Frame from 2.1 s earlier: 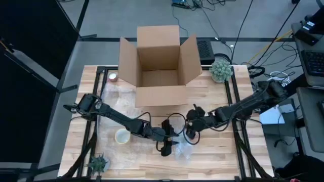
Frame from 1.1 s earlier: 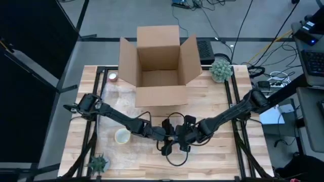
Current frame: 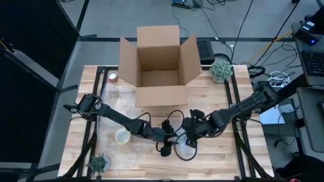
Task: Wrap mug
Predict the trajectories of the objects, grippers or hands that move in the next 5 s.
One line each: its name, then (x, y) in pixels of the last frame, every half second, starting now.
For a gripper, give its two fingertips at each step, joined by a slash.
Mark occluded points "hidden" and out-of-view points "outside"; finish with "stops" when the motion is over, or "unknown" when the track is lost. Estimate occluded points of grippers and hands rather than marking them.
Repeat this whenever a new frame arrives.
right gripper: (183, 132)/(184, 134) (177, 138)/(178, 140) (181, 137)/(182, 139) (185, 134)/(186, 136) (183, 137)/(183, 139) (180, 139)/(180, 141) (180, 140)/(180, 142) (181, 139)/(181, 141) (179, 139)/(180, 141) (179, 140)/(180, 143) (182, 140)/(182, 143)

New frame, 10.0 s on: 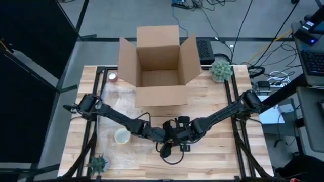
patterned mug in bubble wrap: (185, 140) (185, 139) (186, 139) (186, 139) (185, 139) (184, 140) (180, 139) (181, 144) (180, 145) (176, 145) (176, 145)
left gripper: (179, 137)/(180, 145) (180, 138)/(180, 146) (181, 135)/(181, 143) (167, 132)/(167, 140) (164, 133)/(165, 140) (163, 132)/(164, 139) (163, 132)/(164, 139) (163, 133)/(163, 140) (161, 135)/(162, 142) (161, 138)/(162, 146) (164, 145)/(165, 153)
right gripper: (180, 138)/(181, 140) (186, 132)/(186, 134) (192, 129)/(193, 132) (203, 127)/(202, 133) (196, 130)/(196, 136) (194, 136)/(196, 143) (190, 134)/(191, 139) (186, 137)/(187, 139) (184, 141)/(185, 142) (185, 137)/(186, 139) (184, 130)/(183, 135)

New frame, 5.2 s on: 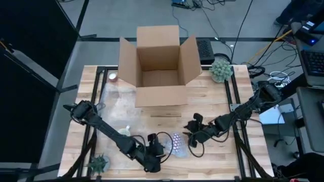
patterned mug in bubble wrap: (176, 145) (176, 145) (178, 147) (180, 147) (179, 147) (179, 147) (179, 147) (179, 146) (174, 157) (165, 118) (156, 66)
left gripper: (165, 147)/(166, 155) (170, 141)/(171, 149) (176, 135)/(178, 143) (175, 133)/(178, 141) (172, 135)/(173, 143) (168, 138)/(169, 146) (169, 138)/(170, 146) (169, 140)/(171, 147) (164, 150)/(163, 156) (153, 119)/(155, 123) (141, 77)/(146, 79)
right gripper: (183, 127)/(182, 133) (179, 127)/(179, 133) (180, 132)/(180, 138) (187, 127)/(188, 133) (187, 132)/(188, 138) (188, 137)/(187, 143) (186, 139)/(186, 144) (186, 139)/(188, 144) (189, 139)/(189, 145) (189, 138)/(188, 143) (188, 135)/(187, 141)

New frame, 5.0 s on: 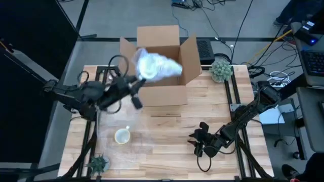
patterned mug in bubble wrap: (156, 66) (167, 58) (166, 54) (166, 50) (164, 55) (161, 66) (159, 77) stops
left gripper: (141, 77)/(146, 79) (156, 65)/(160, 67) (156, 61)/(160, 63) (156, 56)/(160, 58) (158, 58)/(161, 60) (160, 62)/(163, 67) (162, 67)/(165, 74) (157, 60)/(160, 67) (143, 77)/(146, 84) (134, 110)/(136, 117) (129, 131)/(130, 139)
right gripper: (188, 135)/(187, 141) (188, 135)/(187, 141) (188, 137)/(187, 143) (188, 139)/(187, 144) (188, 140)/(187, 145) (188, 140)/(187, 146) (188, 141)/(187, 146) (188, 141)/(187, 146) (188, 141)/(187, 146) (185, 143)/(184, 148) (180, 145)/(180, 151)

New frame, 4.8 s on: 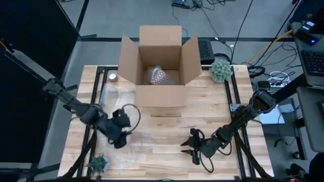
white mug with yellow rim: hidden (123, 135) (123, 135) (124, 135) hidden (143, 139) (143, 139) (143, 138) (144, 135) (145, 133) (145, 131)
clear bubble wrap sheet: (125, 125) (125, 125) (125, 125) (126, 126) (129, 130) (134, 131) (137, 132) (145, 133) (147, 133) (149, 133) (150, 133)
left gripper: (130, 126)/(132, 133) (127, 139)/(127, 148) (125, 140)/(126, 145) (127, 141)/(128, 144) (139, 150)/(139, 152) (151, 149)/(151, 150) (151, 150)/(151, 152) (151, 149)/(150, 151) (152, 146)/(151, 148) (153, 143)/(153, 145) (154, 142)/(153, 143)
right gripper: (180, 145)/(181, 151) (180, 146)/(180, 152) (179, 146)/(179, 152) (178, 148)/(178, 153) (170, 147)/(170, 153) (162, 151)/(163, 157) (166, 153)/(166, 155) (183, 150)/(183, 152) (186, 148)/(186, 150) (189, 146)/(190, 148) (191, 145)/(191, 147)

